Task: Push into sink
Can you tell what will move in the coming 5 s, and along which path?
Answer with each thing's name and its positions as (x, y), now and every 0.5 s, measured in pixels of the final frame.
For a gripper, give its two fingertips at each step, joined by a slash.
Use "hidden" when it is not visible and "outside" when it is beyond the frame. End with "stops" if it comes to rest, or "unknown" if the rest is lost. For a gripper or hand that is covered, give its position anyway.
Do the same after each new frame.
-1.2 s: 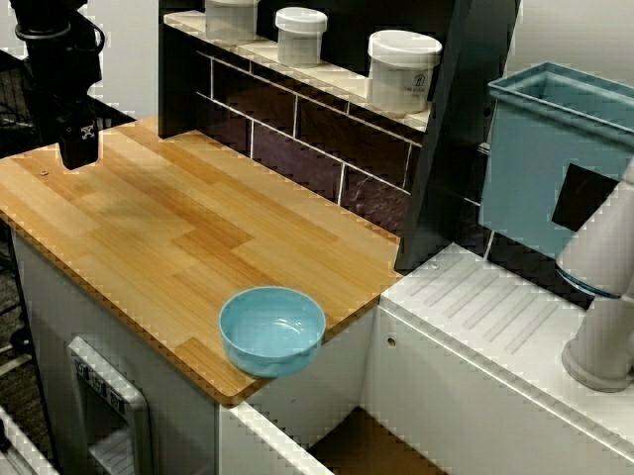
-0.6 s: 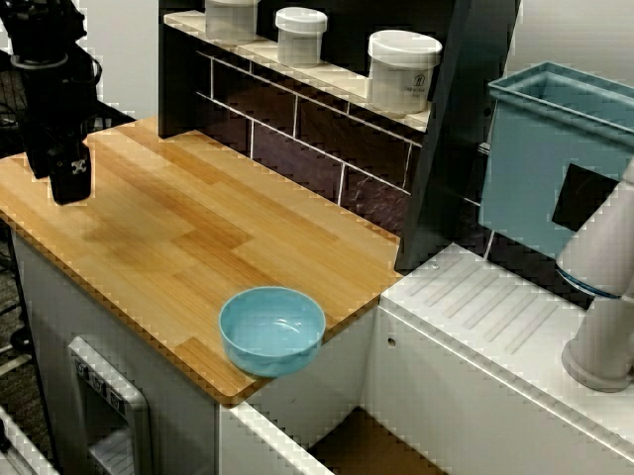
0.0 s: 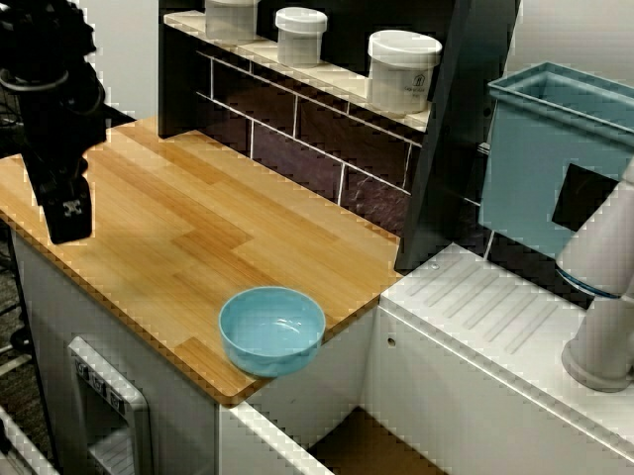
light blue bowl: (271, 331) (271, 331) (271, 331) (271, 331) (273, 331) (291, 356) (344, 427) (356, 420) stops
black robot gripper: (72, 239)/(70, 234) (116, 287)/(115, 281) (141, 322)/(140, 316) (158, 331)/(159, 324) (180, 331)/(182, 325) (208, 339)/(211, 333) (243, 345)/(246, 339) (271, 359)/(274, 353) (288, 366)/(291, 360) stops

